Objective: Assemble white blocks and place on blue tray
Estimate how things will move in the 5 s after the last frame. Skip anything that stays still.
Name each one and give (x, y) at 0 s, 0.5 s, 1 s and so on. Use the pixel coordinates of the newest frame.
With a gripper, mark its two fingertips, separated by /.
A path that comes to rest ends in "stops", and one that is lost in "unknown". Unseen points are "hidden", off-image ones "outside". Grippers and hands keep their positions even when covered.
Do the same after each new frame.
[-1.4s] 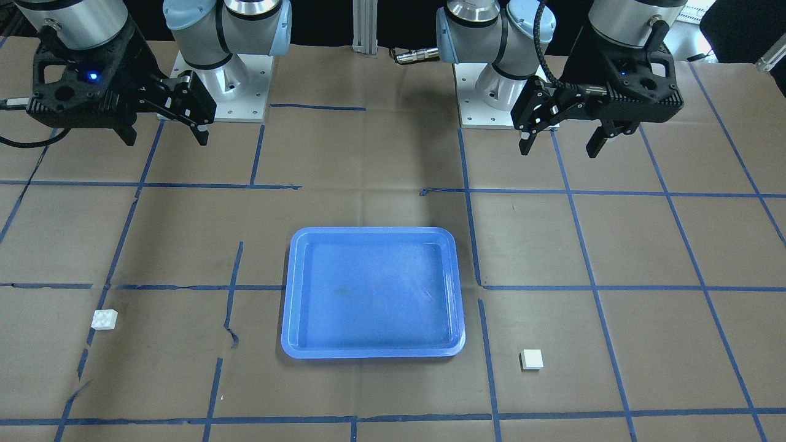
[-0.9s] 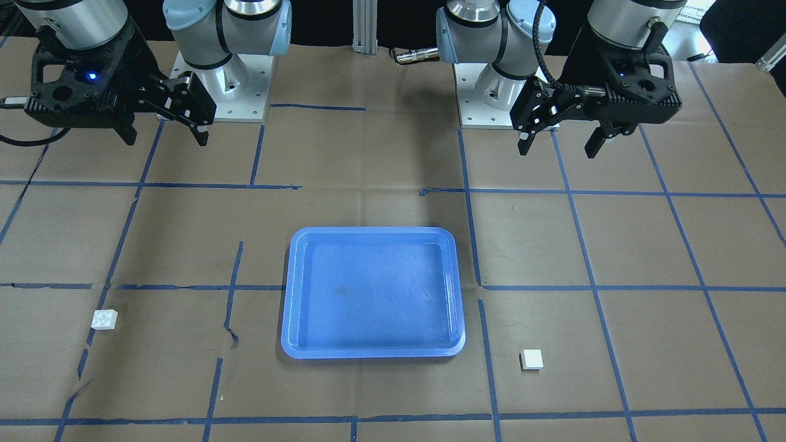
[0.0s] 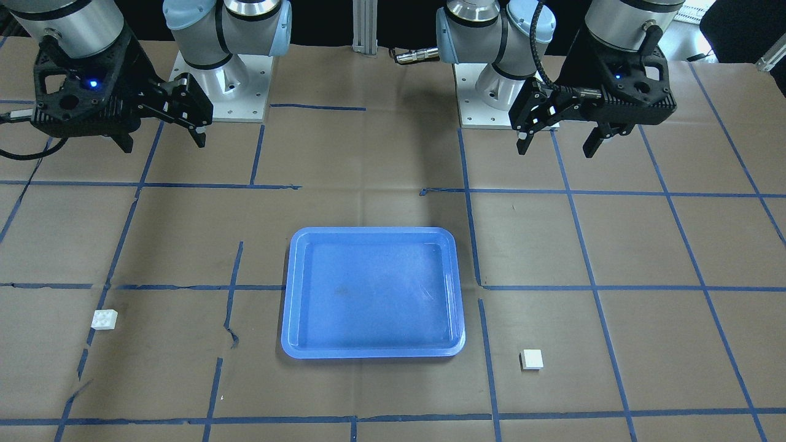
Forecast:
small white block: (532, 360) (532, 360) (532, 360) (532, 360) (532, 360) (532, 360) (533, 362) (534, 363) (533, 361) (494, 336) (444, 306)
robot's left gripper: (583, 155)/(522, 152) (585, 157)/(524, 154) (583, 241)/(525, 240) (567, 325)/(515, 326) (553, 347)/(506, 348) (560, 354)/(514, 356) (558, 364)/(514, 363) (546, 366)/(520, 364) (542, 366)/(523, 364) (502, 341)/(485, 330) (434, 310)/(427, 294)
robot's right gripper: (200, 143)/(134, 148) (167, 149)/(101, 172) (103, 171)/(55, 220) (49, 223)/(21, 279) (54, 275)/(33, 328) (84, 296)/(72, 345) (100, 298)/(93, 345) (105, 295)/(99, 339) (102, 306)/(97, 336) (102, 307)/(98, 335) (99, 313)/(96, 332)

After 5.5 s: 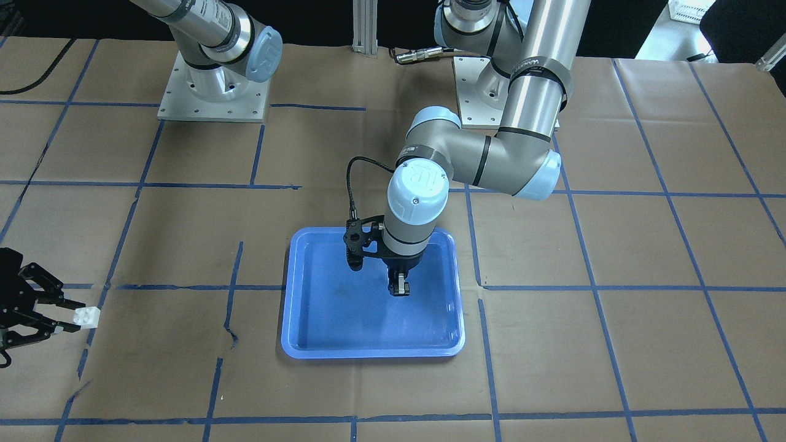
small white block: (86, 317) (122, 295) (158, 274) (207, 276) (257, 280) (307, 285) (354, 295) (366, 289) (371, 281) stops
robot's left gripper: (393, 287)/(392, 271) (385, 289)/(384, 273) (384, 295)/(383, 267) (390, 295)/(387, 253) (440, 261)/(427, 214) (488, 208)/(450, 169) (537, 197)/(479, 187) (551, 190)/(494, 195) (561, 176)/(503, 179) stops
robot's right gripper: (84, 309)/(79, 327) (100, 278)/(95, 297) (153, 264)/(150, 284) (181, 263)/(178, 282) (229, 268)/(227, 286) (313, 276)/(310, 294) (359, 288)/(356, 305) (364, 279)/(362, 295) (369, 272)/(368, 288) stops

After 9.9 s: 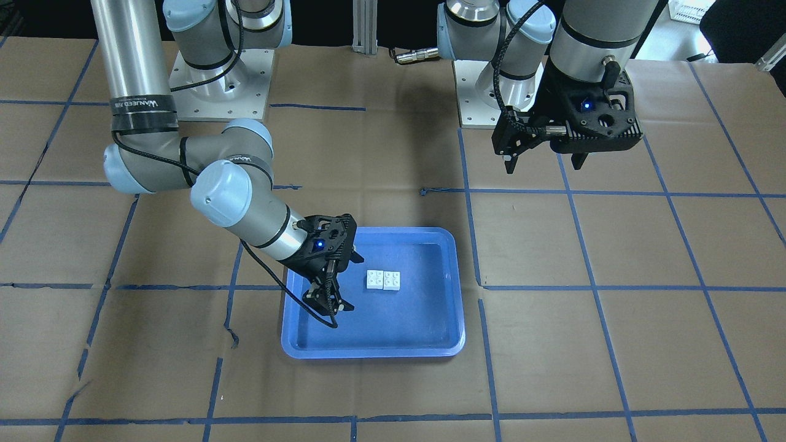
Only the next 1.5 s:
robot's right gripper: (360, 262)/(350, 306) (311, 237)/(286, 282) (267, 215)/(220, 247) (210, 171)/(147, 179)

